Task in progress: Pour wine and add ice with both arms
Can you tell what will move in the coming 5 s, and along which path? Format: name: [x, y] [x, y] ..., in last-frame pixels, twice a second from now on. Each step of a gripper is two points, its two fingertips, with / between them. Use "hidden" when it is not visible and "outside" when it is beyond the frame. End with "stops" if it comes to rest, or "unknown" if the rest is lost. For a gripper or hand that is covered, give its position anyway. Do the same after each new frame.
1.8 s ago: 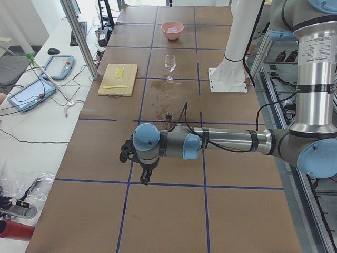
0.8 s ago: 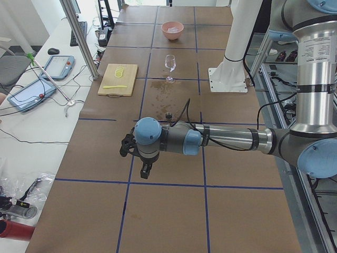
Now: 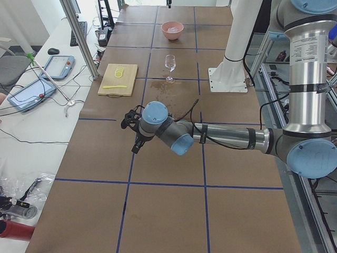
robot's left gripper: [136, 150]/[146, 135] [142, 132]/[151, 120] [155, 115]/[160, 103] [164, 117]/[169, 105] [170, 120]/[174, 109] [171, 123]/[175, 112] [171, 126]/[174, 115] [171, 126]/[174, 115] [170, 127]/[173, 117] [168, 127]/[171, 118] [167, 127]/[169, 118]

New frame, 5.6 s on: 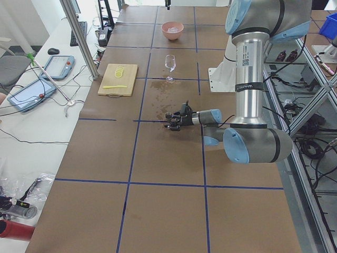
steel jigger: [168, 121] [168, 120] [168, 120] [167, 118] [165, 114] [164, 109] [165, 98] [166, 87] [167, 78] [167, 71] [168, 67]
robot's left gripper: [165, 126]/[167, 118] [164, 125]/[166, 119] [164, 123]/[165, 120] [164, 122]/[164, 119] [162, 119]/[162, 116] [161, 112]/[162, 110] [160, 101]/[162, 98] [161, 90]/[162, 88] [162, 80]/[163, 78] [162, 71]/[163, 70] [161, 65]/[163, 64]

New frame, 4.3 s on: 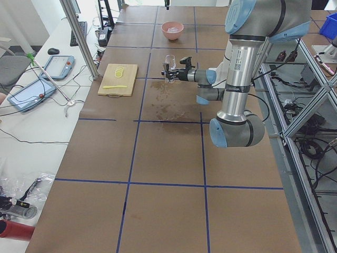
steel jigger: [167, 73] [167, 68] [168, 64] [168, 59] [169, 59] [169, 59] stops
robot's left gripper: [162, 74]/[163, 73] [161, 67]/[163, 66] [161, 63]/[163, 63] [164, 61]/[165, 61] [166, 61]/[168, 62] [165, 61]/[167, 62] stops

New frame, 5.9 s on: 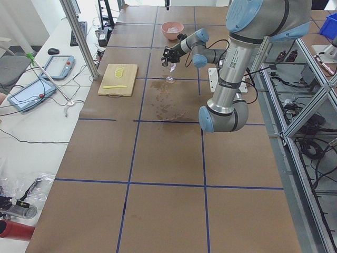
steel jigger: [166, 57] [165, 56] [165, 69] [165, 91] [165, 112] [167, 116] [170, 116] stops
robot's left gripper: [162, 60]/[164, 62] [161, 59]/[163, 60] [159, 68]/[162, 69] [158, 92]/[160, 91] [159, 115]/[160, 114] [162, 122]/[164, 120] [167, 120]/[169, 118] stops

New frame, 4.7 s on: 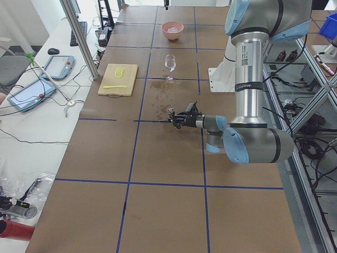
robot's left gripper: [168, 119]/[170, 117] [169, 119]/[170, 117] [169, 120]/[170, 117] [168, 120]/[171, 117] [169, 121]/[171, 117] [169, 121]/[171, 117] [170, 122]/[172, 118] [170, 124]/[174, 117] [172, 128]/[178, 118] [179, 129]/[187, 120] [182, 140]/[192, 133]

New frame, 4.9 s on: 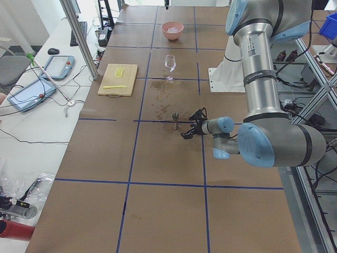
clear ice cube: [173, 30] [173, 30] [173, 30] [173, 30] [173, 30] [173, 30] [171, 29] [168, 28] [166, 28] [171, 39] [176, 49]
robot's left gripper: [182, 137]/[192, 129] [175, 150]/[185, 143] [168, 159]/[178, 150] [159, 162]/[168, 149] [158, 161]/[166, 148] [158, 161]/[166, 147] [158, 161]/[166, 147] [159, 161]/[167, 148] [157, 158]/[165, 144] [153, 150]/[159, 136] [149, 147]/[155, 133]
robot's right gripper: [168, 10]/[166, 8] [168, 11]/[167, 8] [171, 19]/[170, 16] [172, 27]/[173, 24] [173, 30]/[175, 27] [174, 31]/[175, 29] [174, 32]/[175, 30] [172, 29]/[173, 28] [165, 27]/[165, 27] [165, 38]/[166, 37] [176, 52]/[178, 51]

